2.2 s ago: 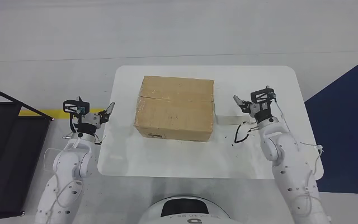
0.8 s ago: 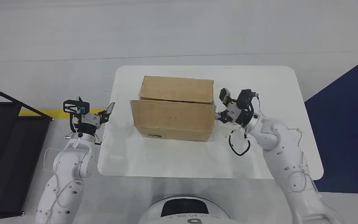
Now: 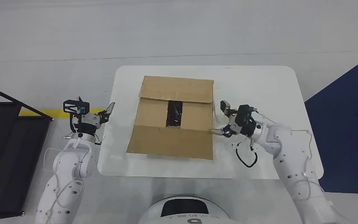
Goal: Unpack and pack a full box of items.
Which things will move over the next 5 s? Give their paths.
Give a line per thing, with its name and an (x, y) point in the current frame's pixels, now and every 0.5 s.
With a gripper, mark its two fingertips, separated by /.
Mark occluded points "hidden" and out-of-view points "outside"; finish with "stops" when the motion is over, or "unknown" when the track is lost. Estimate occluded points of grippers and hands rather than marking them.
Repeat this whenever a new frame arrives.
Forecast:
cardboard box: (174, 113) (175, 112) (176, 111) (177, 111) (177, 105) (177, 108) (177, 111) (177, 111) (177, 111) (180, 110) (182, 104)
blue spray can: (176, 111) (176, 109) (176, 107) (176, 104) stops
shiny metal rod: (175, 123) (176, 121) (178, 119) (179, 118) (179, 118) (179, 118) (179, 118) (179, 118) (179, 118) (181, 116) (182, 114)
white tube: (178, 128) (179, 126) (181, 125) (182, 123) (182, 123) (182, 123) (182, 123) (182, 123) (182, 123) (185, 121) (189, 119)
robot's right gripper: (208, 132)/(219, 102) (202, 111)/(223, 89) (204, 97)/(230, 79) (204, 82)/(232, 63) (210, 58)/(227, 51) (205, 51)/(234, 40) (205, 52)/(235, 40) (193, 61)/(217, 48) (193, 103)/(206, 76) (200, 93)/(220, 68) (203, 57)/(226, 43)

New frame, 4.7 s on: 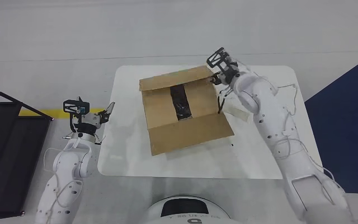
cardboard box: (183, 109) (181, 101) (181, 102) (181, 102) (181, 102) (183, 102) (183, 101) (182, 101) (180, 102) stops
robot's left gripper: (77, 98)/(114, 103) (77, 98)/(114, 103) (77, 98)/(114, 103) (77, 98)/(114, 103) (88, 94)/(124, 102) (119, 89)/(151, 103) (119, 93)/(150, 106) (115, 98)/(147, 109) (86, 103)/(121, 103) (65, 109)/(99, 103) (63, 79)/(106, 80)
robot's right gripper: (203, 77)/(228, 56) (201, 52)/(222, 42) (184, 47)/(211, 35) (169, 43)/(194, 33) (166, 61)/(182, 45) (169, 97)/(181, 77) (167, 106)/(181, 91) (156, 98)/(166, 90) (134, 95)/(142, 91) (124, 109)/(137, 103) (171, 58)/(183, 50)

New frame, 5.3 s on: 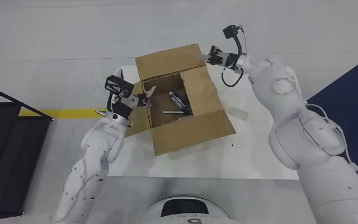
shiny metal rod: (183, 113) (183, 113) (183, 113) (181, 115) hidden hidden hidden (180, 119) stops
white tube: (189, 118) (189, 118) (188, 118) (184, 120) (179, 123) (181, 124) (184, 124) stops
robot's left gripper: (118, 70)/(156, 87) (151, 80)/(182, 102) (162, 84)/(187, 107) (164, 86)/(187, 110) (161, 84)/(185, 106) (188, 74)/(214, 102) (198, 72)/(225, 96) (115, 59)/(155, 68) (97, 60)/(137, 66) (92, 71)/(124, 68) (88, 86)/(115, 80)
robot's right gripper: (196, 56)/(209, 50) (215, 67)/(224, 63) (212, 84)/(218, 83) (209, 104)/(212, 100) (215, 109)/(214, 103) (245, 100)/(240, 92) (276, 90)/(270, 85) (237, 68)/(248, 58) (220, 57)/(234, 49) (195, 90)/(211, 69) (190, 94)/(207, 72)

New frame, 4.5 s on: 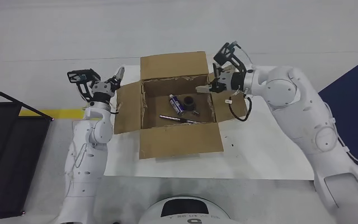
dark metal cylinder: (189, 103) (189, 103) (189, 103) (189, 103) (187, 98) (192, 81) (243, 83) (274, 112) (267, 117) stops
robot's left gripper: (92, 71)/(124, 68) (88, 86)/(115, 80) stops
robot's right gripper: (195, 90)/(211, 69) (190, 94)/(207, 72) (178, 110)/(192, 86) (180, 111)/(194, 89) (183, 107)/(188, 97) (176, 77)/(184, 66) (244, 80)/(260, 73) (270, 109)/(283, 110) (261, 112)/(273, 113) (259, 113)/(274, 115) (259, 97)/(292, 97)

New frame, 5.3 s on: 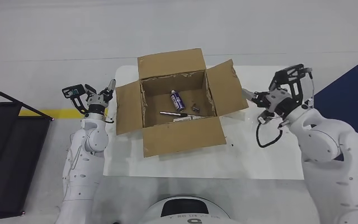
cardboard box: (178, 101) (178, 101) (178, 101) (178, 101) (178, 101) (178, 101) (178, 101) (178, 101) (178, 101) (176, 92) (176, 92)
blue spray can: (177, 101) (177, 101) (177, 101) (177, 101) (177, 101) (177, 101) (177, 101) (177, 101) (177, 102) (176, 94) (176, 93)
shiny metal rod: (181, 115) (181, 115) (181, 115) (181, 115) (181, 115) (181, 115) (181, 115) (181, 115) (181, 115) (181, 106) (181, 104)
white tube: (187, 119) (187, 119) (187, 119) (187, 119) (187, 119) (187, 119) (187, 119) (187, 119) (187, 119) hidden (187, 106)
robot's right gripper: (239, 91)/(270, 78) (222, 91)/(251, 72) (186, 97)/(201, 73) (185, 107)/(190, 94) (187, 114)/(191, 102) (191, 113)/(194, 106) (190, 110)/(196, 100) (194, 111)/(200, 100) (195, 101)/(195, 101) (181, 73)/(182, 73) (182, 74)/(182, 74)

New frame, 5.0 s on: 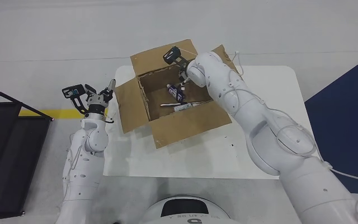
shiny metal rod: (181, 104) (181, 104) (181, 104) (181, 105) (181, 108) (180, 111) (179, 114) (179, 115) (179, 111) stops
white tube: (187, 106) (187, 106) (187, 106) (186, 108) (185, 111) (184, 114) stops
robot's right gripper: (182, 74)/(182, 74) (182, 74)/(182, 74) (187, 78)/(188, 77) (182, 97)/(191, 88) (181, 113)/(188, 104) (178, 120)/(184, 110) (178, 124)/(183, 112) (178, 127)/(182, 113) (178, 104)/(178, 104) (176, 118)/(179, 108) (177, 124)/(180, 113)

